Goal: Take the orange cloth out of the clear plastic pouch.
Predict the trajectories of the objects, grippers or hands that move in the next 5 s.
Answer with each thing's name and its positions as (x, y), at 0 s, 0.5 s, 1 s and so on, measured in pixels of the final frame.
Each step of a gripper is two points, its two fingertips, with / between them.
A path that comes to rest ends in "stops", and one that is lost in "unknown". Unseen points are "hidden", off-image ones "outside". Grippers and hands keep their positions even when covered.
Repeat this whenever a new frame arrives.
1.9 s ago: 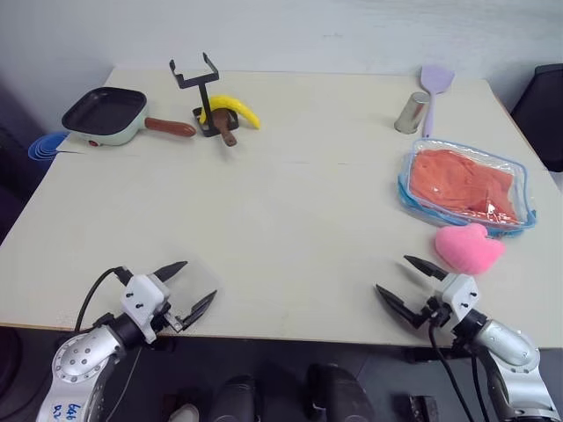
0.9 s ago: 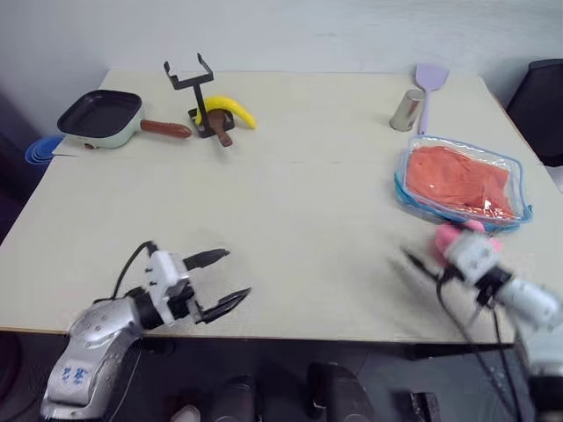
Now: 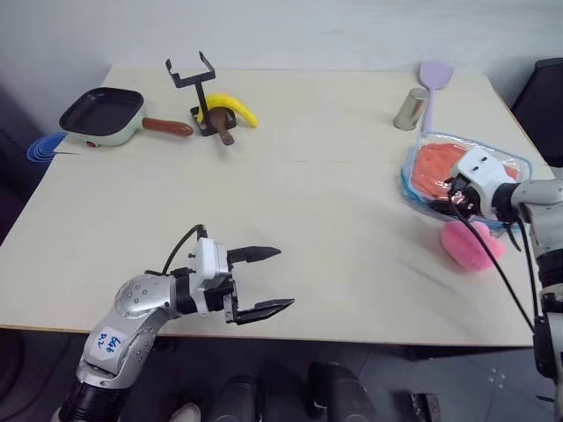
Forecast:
clear plastic pouch with blue trim: (467, 181) (468, 181) (462, 179) (381, 187) (320, 193) (327, 195) (327, 195) (323, 199) (323, 199) (318, 198) (318, 197)
orange cloth: (464, 179) (464, 179) (457, 178) (376, 187) (317, 193) (324, 195) (324, 195) (320, 200) (320, 200) (315, 198) (315, 197)
pink plush keychain: (472, 245) (474, 247) (472, 246) (448, 252) (429, 255) (439, 259) (432, 263) (336, 266) (343, 269) (335, 266) (332, 264)
left gripper: (281, 251)/(295, 301) (281, 245)/(295, 293) (276, 245)/(292, 290) (248, 253)/(268, 294) (230, 253)/(252, 293) (235, 256)/(256, 295) (249, 256)/(266, 298) (252, 256)/(269, 297) (260, 254)/(275, 295) (311, 260)/(328, 288) (318, 266)/(322, 276)
right gripper: (444, 182)/(426, 204) (446, 199)/(433, 215) (443, 204)/(437, 211) (371, 217)/(368, 222) (311, 222)/(309, 235) (393, 218)/(384, 254) (437, 251)/(429, 270) (337, 260)/(334, 267) (368, 257)/(366, 295) (380, 209)/(376, 251) (367, 225)/(366, 241)

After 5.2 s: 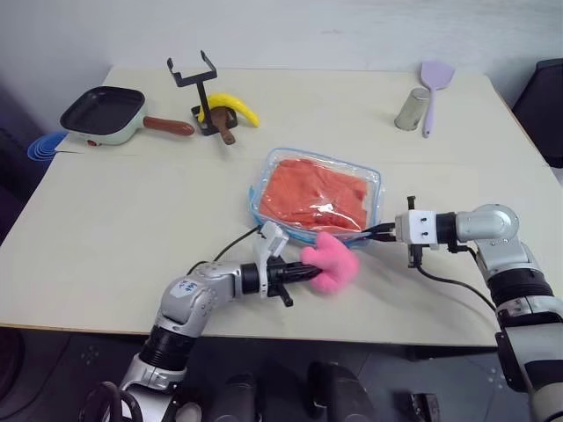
clear plastic pouch with blue trim: (318, 197) (329, 196) (328, 198) (330, 201) (331, 201) (338, 196) (342, 202) (344, 214) stops
orange cloth: (315, 197) (326, 195) (325, 197) (327, 200) (329, 200) (334, 196) (337, 202) (340, 214) stops
pink plush keychain: (331, 264) (257, 230) (213, 209) (218, 211) (220, 210) (227, 208) (234, 209) (239, 212) stops
left gripper: (320, 268)/(320, 272) (245, 237)/(246, 241) (188, 210)/(193, 218) (171, 199)/(185, 223) (277, 202)/(279, 236) (298, 207)/(298, 219) (309, 222)/(310, 232) (318, 238)/(319, 250) (324, 245)/(322, 257) (324, 249)/(321, 262) (324, 247)/(322, 257)
right gripper: (362, 231)/(362, 237) (377, 230)/(377, 234) (382, 232)/(381, 243) (393, 241)/(388, 279) (369, 246)/(355, 288) (371, 261)/(357, 302) (375, 266)/(361, 307) (383, 269)/(368, 309) (388, 274)/(372, 314) (392, 277)/(376, 317) (391, 278)/(376, 318)

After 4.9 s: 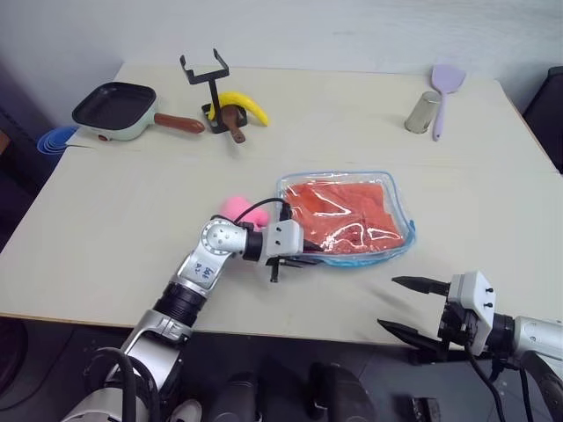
clear plastic pouch with blue trim: (344, 218) (346, 215) (340, 214) (336, 211) (333, 209) (330, 208) (331, 204) (331, 209) (320, 216) (324, 216) (313, 216)
orange cloth: (340, 217) (341, 215) (336, 212) (332, 210) (329, 209) (325, 207) (324, 204) (362, 263) (508, 148) (468, 218) (458, 224)
pink plush keychain: (243, 215) (239, 215) (240, 216) (238, 216) (236, 215) (234, 215) (234, 216) (235, 215) (227, 217) (229, 218) (223, 225)
left gripper: (324, 250)/(320, 262) (327, 234)/(327, 237) (323, 214)/(323, 218) (321, 215)/(321, 219) (320, 216)/(320, 220) (319, 215)/(319, 220) (319, 217)/(319, 222) (307, 212)/(307, 215) (298, 229)/(298, 233) (299, 233)/(299, 236) (229, 249)/(237, 277)
right gripper: (391, 280)/(376, 320) (387, 272)/(373, 312) (347, 217)/(328, 248) (340, 219)/(321, 248) (332, 221)/(315, 247) (318, 222)/(304, 239) (326, 224)/(324, 229) (396, 263)/(394, 271) outside (481, 230)/(477, 245) (436, 243)/(419, 285)

